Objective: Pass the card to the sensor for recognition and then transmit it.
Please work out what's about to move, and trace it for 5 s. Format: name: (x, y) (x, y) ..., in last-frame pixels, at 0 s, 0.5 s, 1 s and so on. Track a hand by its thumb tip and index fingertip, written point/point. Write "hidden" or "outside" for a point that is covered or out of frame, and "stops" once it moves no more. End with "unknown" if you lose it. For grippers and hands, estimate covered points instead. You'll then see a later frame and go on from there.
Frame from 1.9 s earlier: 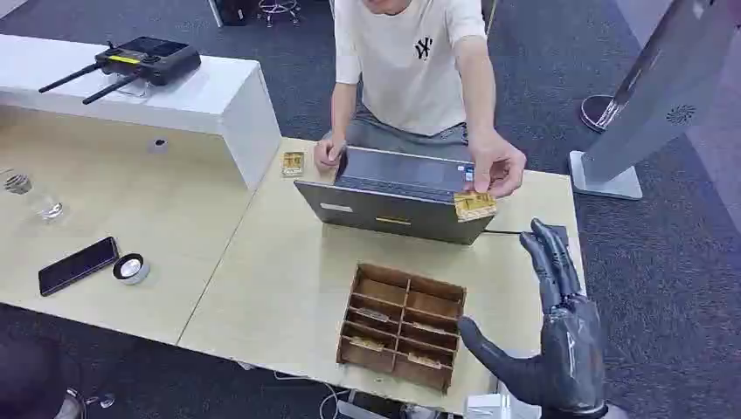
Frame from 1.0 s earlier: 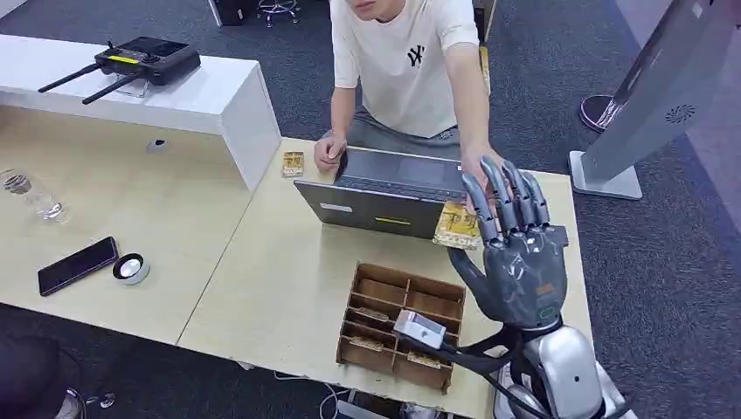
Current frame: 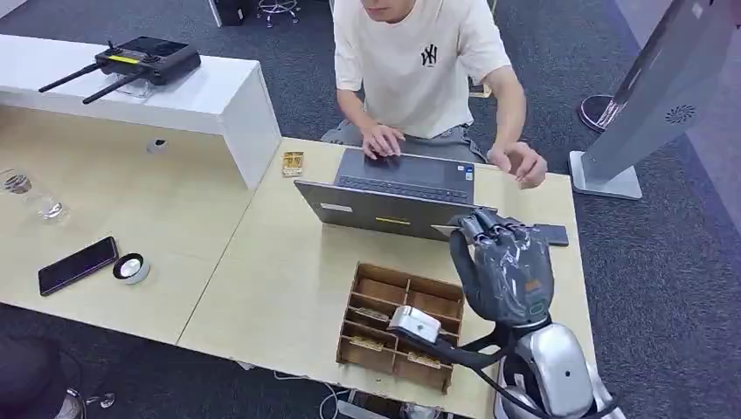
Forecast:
yellow printed card: (464, 222) (479, 233) (511, 279) (505, 331) (501, 356) (502, 373) (511, 379) (519, 385) (523, 388) (523, 388) (515, 381)
robot hand: (456, 234)/(459, 220) (486, 233)/(486, 215) (526, 276)/(531, 258) (518, 326)/(521, 308) (511, 351)/(512, 331) (509, 368)/(510, 347) (517, 374)/(519, 352) (527, 379)/(530, 356) (531, 381)/(534, 358) (531, 381)/(535, 358) (523, 375)/(526, 352)
human hand on the left: (403, 138)/(398, 154) (421, 144)/(415, 166) (420, 144)/(416, 165) (415, 144)/(408, 167) (418, 144)/(413, 169) stops
human hand on the right: (507, 169)/(520, 176) (493, 197)/(505, 205) (492, 202)/(502, 211) stops

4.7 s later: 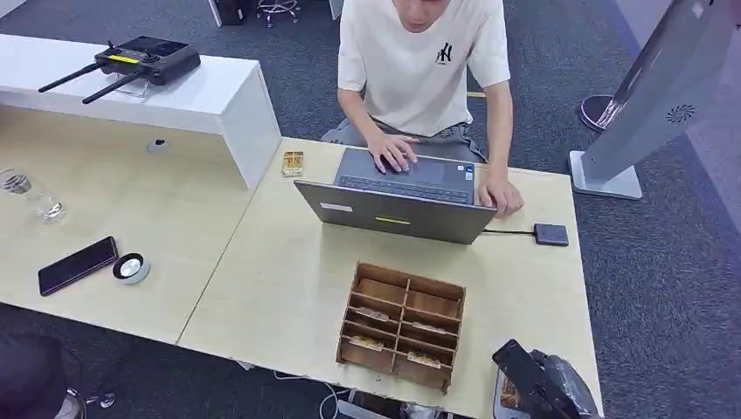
yellow printed card: (523, 388) (508, 376) (497, 367) (500, 367) (513, 361) (536, 360) (543, 366) (541, 354) (544, 304) (564, 269) (525, 233)
robot hand: (531, 381)/(535, 358) (516, 369)/(518, 348) (505, 361)/(506, 341) (508, 361)/(509, 340) (520, 355)/(524, 336) (543, 354)/(549, 334) (551, 360)/(557, 339) (550, 349)/(556, 329) (553, 299)/(561, 281) (578, 267)/(583, 248) (539, 231)/(541, 211)
human hand on the left: (418, 141)/(416, 162) (418, 141)/(414, 166) (421, 116)/(415, 135) (430, 41)/(423, 37) (430, 58)/(423, 59) (416, 135)/(413, 149) (419, 143)/(414, 165) (417, 141)/(411, 166) (419, 144)/(414, 168) (421, 144)/(418, 166) (420, 141)/(417, 163)
human hand on the right: (489, 206)/(500, 215) (489, 206)/(500, 215) (488, 206)/(500, 216) (487, 206)/(499, 216) (487, 206)/(499, 216) (487, 206)/(499, 216) (486, 206)/(498, 216) (486, 206)/(498, 216) (486, 206)/(498, 216) (486, 206)/(498, 216) (496, 188)/(510, 199)

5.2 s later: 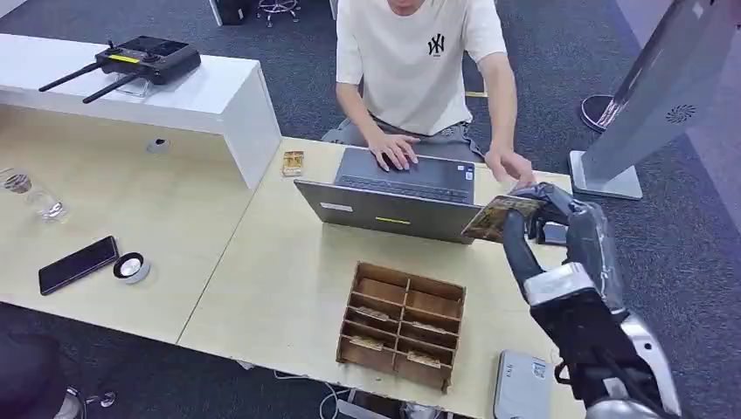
yellow printed card: (501, 219) (483, 190) (465, 161) (482, 155) (523, 171) hidden (522, 208) stops
robot hand: (514, 215)/(515, 194) (493, 192)/(495, 172) (472, 169)/(474, 149) (452, 179)/(461, 131) (436, 226)/(465, 131) (446, 257)/(470, 188) (447, 301)/(443, 276) (413, 335)/(412, 309) (416, 328)/(418, 315) (420, 331)/(420, 316) (421, 334)/(417, 314)
human hand on the right: (500, 178)/(516, 190) (486, 164)/(500, 174) (472, 150)/(484, 158) (484, 151)/(496, 159) (518, 178)/(531, 185) (520, 203)/(532, 208) (517, 213)/(528, 215) stops

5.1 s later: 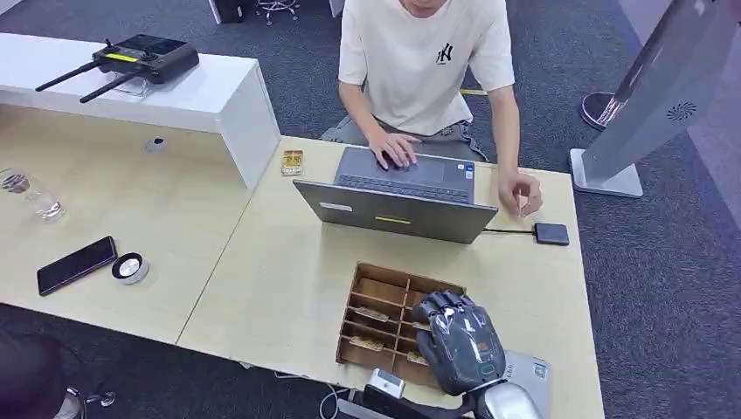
smartphone: hidden hidden hidden hidden (357, 83) (360, 95) (353, 96) (412, 130) (417, 131) (422, 132) (424, 132)
robot hand: (421, 334)/(416, 314) (425, 333)/(423, 318) (428, 336)/(425, 319) (433, 336)/(428, 318) (433, 337)/(428, 316) (434, 334)/(432, 321) stops
human hand on the left: (420, 140)/(416, 163) (342, 126)/(333, 128) (357, 104)/(351, 109) (359, 102)/(352, 110) (364, 75)/(351, 88) (367, 87)/(357, 97) (358, 82)/(344, 98) (403, 123)/(421, 127) (406, 126)/(426, 131) (418, 122)/(431, 132) (413, 130)/(428, 133)
human hand on the right: (515, 212)/(524, 212) (516, 213)/(526, 212) (516, 216)/(526, 216) (515, 212)/(524, 212) (515, 212)/(524, 211) (519, 199)/(529, 197) (519, 199)/(529, 196) (520, 200)/(531, 198) stops

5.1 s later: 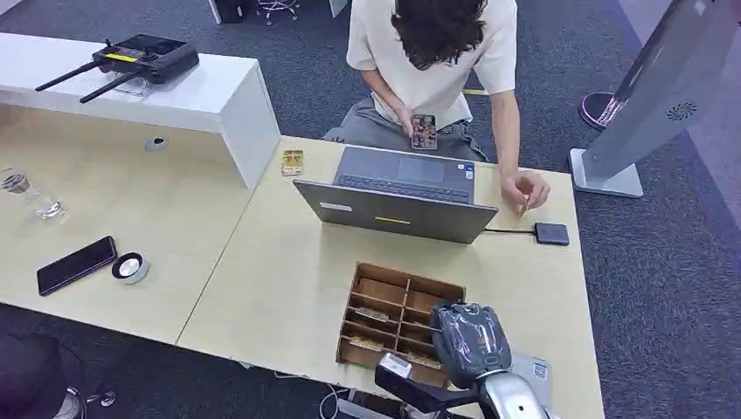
yellow printed card: (527, 201) (527, 201) (527, 200) (526, 201) (525, 204) (522, 207) (518, 210) (517, 215) (519, 220) (519, 220) hidden
yellow printed card: (433, 328) (436, 318) (439, 309) (435, 308) (430, 310) (427, 308) (425, 301) (416, 270) (401, 221) (401, 184) hidden
smartphone: (424, 132) (424, 133) (425, 135) (425, 135) (425, 135) (424, 138) (421, 141) (413, 147) (402, 154) hidden hidden
robot hand: (439, 333)/(437, 321) (442, 326)/(441, 312) (445, 319)/(445, 304) (447, 316)/(447, 302) (450, 317)/(449, 305) (453, 314)/(450, 302) (454, 308)/(451, 296) (446, 277)/(443, 264) (432, 229)/(430, 215) (425, 191)/(425, 177) (428, 190)/(434, 159)
human hand on the left: (411, 132)/(427, 133) (417, 130)/(427, 136) (423, 127)/(427, 138) (424, 127)/(427, 139) (420, 131)/(427, 139) (416, 135)/(424, 142) (411, 141)/(418, 146) (402, 144)/(403, 149) (390, 145)/(383, 150) stops
human hand on the right: (522, 201)/(531, 201) (522, 200)/(531, 202) (521, 199)/(530, 202) (521, 199)/(531, 202) (522, 200)/(531, 201) (519, 203)/(531, 206) (515, 209)/(531, 216) (503, 199)/(522, 206) (487, 178)/(506, 182) (423, 166)/(434, 175) (425, 168)/(433, 178)

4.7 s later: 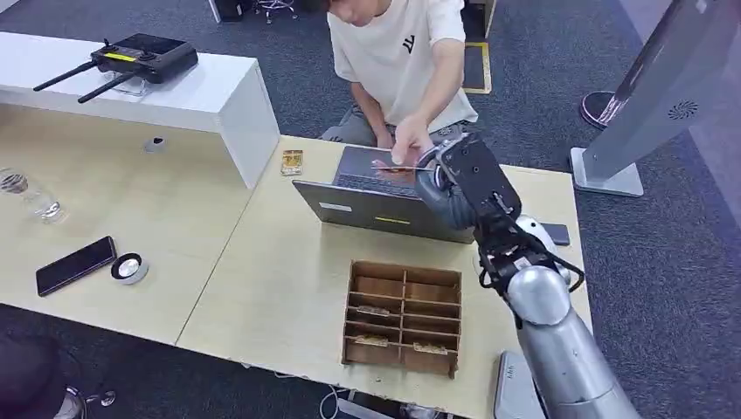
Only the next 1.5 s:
robot hand: (423, 176)/(423, 162) (432, 200)/(442, 158) (440, 223)/(461, 153) (446, 237)/(472, 150)
human hand on the left: (389, 146)/(382, 150) (396, 144)/(387, 150) (403, 142)/(392, 150) (408, 141)/(395, 149)
human hand on the right: (397, 161)/(405, 172) (443, 172)/(452, 181) (489, 183)/(498, 190) (516, 190)/(526, 196)

